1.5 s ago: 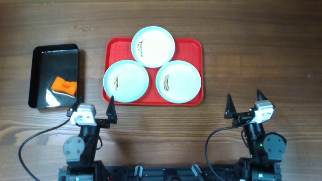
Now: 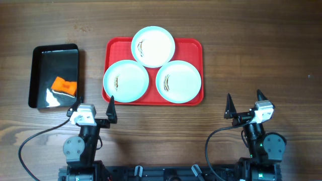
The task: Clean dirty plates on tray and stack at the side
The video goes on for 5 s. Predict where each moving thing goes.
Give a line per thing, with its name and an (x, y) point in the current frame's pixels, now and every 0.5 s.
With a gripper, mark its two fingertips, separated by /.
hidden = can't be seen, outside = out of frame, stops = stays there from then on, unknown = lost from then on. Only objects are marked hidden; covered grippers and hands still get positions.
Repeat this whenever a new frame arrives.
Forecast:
robot's left gripper: (84, 95)/(111, 96) (84, 95)/(111, 96) (113, 98)/(133, 109) (118, 99)/(134, 125) (103, 79)/(123, 83) (85, 60)/(105, 44) (55, 67)/(63, 56) (55, 81)/(62, 70) (63, 89)/(70, 78) (66, 96)/(74, 82) (68, 87)/(68, 87)

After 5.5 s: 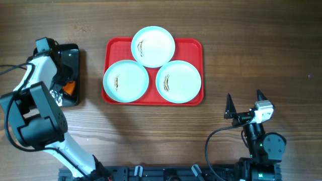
orange sponge: (65, 85) (60, 77) (45, 54) (47, 53) (58, 83) (51, 65) (57, 70) (40, 48) (57, 52) (59, 57) (60, 57)
robot's left gripper: (61, 88)/(66, 80) (56, 75)/(56, 75) (38, 54)/(38, 54) (40, 46)/(40, 46) (54, 78)/(54, 78) (31, 44)/(31, 44) (50, 52)/(50, 52) (43, 47)/(43, 47) (54, 49)/(54, 49) (56, 54)/(56, 54) (57, 54)/(57, 54)
robot's right gripper: (229, 94)/(256, 90) (229, 94)/(256, 90) (229, 94)/(256, 90) (229, 94)/(256, 90) (229, 94)/(256, 90) (229, 94)/(256, 90) (226, 94)/(253, 88) (225, 102)/(238, 85) (195, 66)/(216, 52) (144, 60)/(158, 57) (140, 70)/(150, 69)

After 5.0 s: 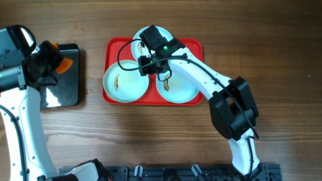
orange sponge: (60, 57) (63, 59) (68, 60) (102, 74) (115, 77) (121, 79) (121, 82) (120, 80) (122, 74) (125, 75) (116, 80)
robot's left gripper: (57, 54)/(57, 54) (60, 56)/(60, 56) (68, 57)/(68, 57) (103, 70)/(103, 70) (121, 75)/(121, 74) (123, 75)/(123, 75) (124, 77)/(124, 77) (108, 84)/(108, 84) (122, 70)/(122, 70) (129, 70)/(129, 70) (109, 79)/(109, 79)
robot's right gripper: (140, 70)/(150, 69) (142, 76)/(150, 75) (146, 76)/(148, 75) stops

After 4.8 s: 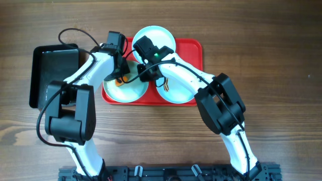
orange sponge: (120, 77) (111, 84) (126, 83) (118, 85) (112, 86) hidden (67, 71) stops
light blue plate: (126, 81) (125, 82) (125, 82) (125, 82) (124, 81) (129, 74) (128, 65) (122, 61) (154, 40) (193, 36) (226, 52)
robot's left gripper: (116, 75)/(116, 75) (107, 80)/(107, 80) (127, 80)/(127, 80) (115, 88)/(115, 88) (102, 76)/(102, 76) (78, 57)/(78, 57) (59, 70)/(59, 70) stops
robot's right gripper: (147, 76)/(147, 76) (146, 77)/(146, 77) (147, 77)/(147, 77) (147, 77)/(147, 77) (146, 78)/(146, 78) (152, 63)/(152, 63) (132, 52)/(133, 51) (130, 49)/(130, 49) (158, 38)/(158, 38) (250, 40)/(251, 40) (259, 61)/(263, 64)

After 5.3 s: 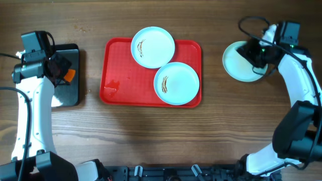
orange sponge: (66, 72) (68, 70) (69, 70) (70, 70) (71, 69) (84, 69) (111, 72) (126, 75) (126, 79) (125, 82) (126, 84)
light blue plate: (153, 47) (153, 47) (153, 47) (153, 47) (141, 57) (130, 75) (131, 80) (131, 81) stops
robot's left gripper: (60, 69)/(60, 69) (63, 67)/(63, 67) (65, 66)/(65, 66) (66, 66)/(66, 66) (67, 65)/(67, 65) (83, 64)/(83, 64) (113, 69)/(113, 69) (127, 73)/(127, 73) (131, 77)/(131, 77) (108, 79)/(108, 79) (119, 69)/(119, 69)
robot's right gripper: (235, 48)/(244, 55) (176, 41)/(199, 40) (171, 43)/(186, 42) (171, 47)/(179, 47) (160, 53)/(160, 53) (151, 71)/(151, 71) (152, 77)/(152, 77) stops

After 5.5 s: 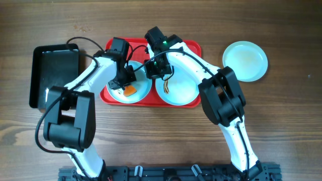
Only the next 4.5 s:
orange sponge: (127, 86) (114, 86) hidden (128, 82) hidden hidden (95, 73) (88, 76) (100, 76) (114, 75)
light blue plate: (129, 82) (129, 81) (130, 81) (131, 81) (131, 80) (136, 63) (139, 34) (133, 43) (132, 64) (134, 73)
robot's left gripper: (127, 84)/(127, 84) (101, 78)/(101, 78) (124, 69)/(124, 69) (132, 78)/(132, 78) (106, 80)/(106, 80) (96, 57)/(96, 57) (89, 67)/(89, 67) (80, 71)/(80, 71) (95, 70)/(95, 70) (120, 70)/(120, 70)
robot's right gripper: (150, 77)/(150, 77) (149, 79)/(150, 79) (152, 77)/(152, 77) (152, 77)/(152, 77) (149, 79)/(150, 79) (155, 66)/(155, 66) (159, 24)/(159, 24) (155, 33)/(155, 33) (155, 56)/(156, 56) (155, 70)/(155, 70)

